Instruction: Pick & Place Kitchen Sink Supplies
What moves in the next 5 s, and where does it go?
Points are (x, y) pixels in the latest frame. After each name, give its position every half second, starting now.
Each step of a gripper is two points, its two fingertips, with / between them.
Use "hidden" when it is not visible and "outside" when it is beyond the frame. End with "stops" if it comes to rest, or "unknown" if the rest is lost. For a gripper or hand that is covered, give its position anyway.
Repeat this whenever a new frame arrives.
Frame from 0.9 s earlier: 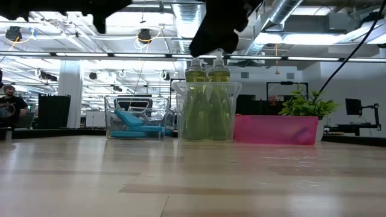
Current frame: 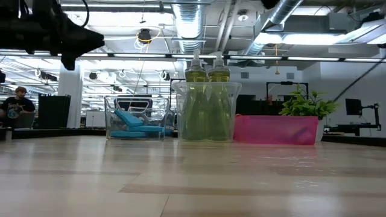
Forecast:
left gripper: (104, 43)/(104, 37) (104, 43)/(104, 37) (106, 45)/(105, 39) (107, 50)/(107, 43) (109, 57)/(108, 50) (110, 61)/(110, 54) stops
right gripper: outside outside (323, 8)/(331, 1) (324, 22)/(333, 14) (325, 28)/(334, 19) stops

